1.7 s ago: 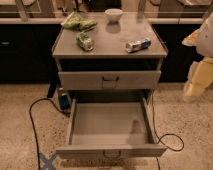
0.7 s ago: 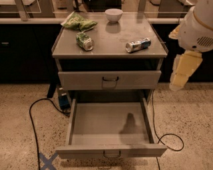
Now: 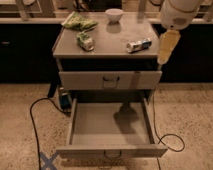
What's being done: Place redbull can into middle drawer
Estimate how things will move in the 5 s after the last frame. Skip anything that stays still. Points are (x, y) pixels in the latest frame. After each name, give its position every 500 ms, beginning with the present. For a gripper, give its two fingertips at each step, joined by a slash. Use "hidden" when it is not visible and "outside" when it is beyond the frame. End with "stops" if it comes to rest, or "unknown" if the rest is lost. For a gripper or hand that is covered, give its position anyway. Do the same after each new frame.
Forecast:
blue and silver Red Bull can: (138, 45) (138, 45) (138, 45) (138, 45) (138, 45) (138, 45) (138, 45) (138, 45) (139, 46) (140, 46) (143, 42)
robot gripper with yellow fingers: (161, 63)/(158, 17) (158, 52)/(156, 12) (157, 47)/(156, 10) (157, 46)/(158, 11) (156, 47)/(157, 13) (148, 52)/(149, 19) (137, 60)/(135, 30) (136, 61)/(134, 32) (135, 59)/(133, 36) (133, 56)/(132, 41) (134, 49)/(134, 35)

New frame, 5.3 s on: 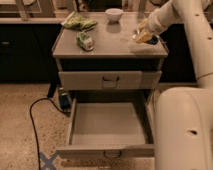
blue and silver Red Bull can: (146, 37) (164, 20) (179, 8) (168, 18) (157, 28) (147, 37) (139, 44) (137, 50) (131, 70) (125, 89) (123, 97)
robot gripper with yellow fingers: (135, 42)/(136, 29) (151, 25)/(154, 10) (163, 13)/(166, 0) (154, 23)/(157, 8) (145, 33)/(148, 15) (137, 41)/(140, 22) (130, 47)/(134, 28) (129, 54)/(132, 35) (123, 74)/(126, 56) (118, 93)/(120, 77) (116, 101)/(118, 86)

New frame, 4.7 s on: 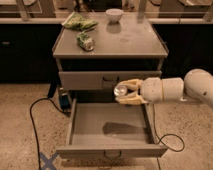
blue and silver Red Bull can: (123, 96) (123, 98) (122, 101) (118, 107) (113, 113) (114, 117) stops
robot gripper with yellow fingers: (116, 100)/(118, 84) (116, 102)/(118, 87) (116, 104)/(117, 89) (112, 110)/(114, 96) (108, 116)/(110, 103) (108, 120)/(110, 108) (109, 121)/(110, 109) (108, 119)/(110, 108) stops

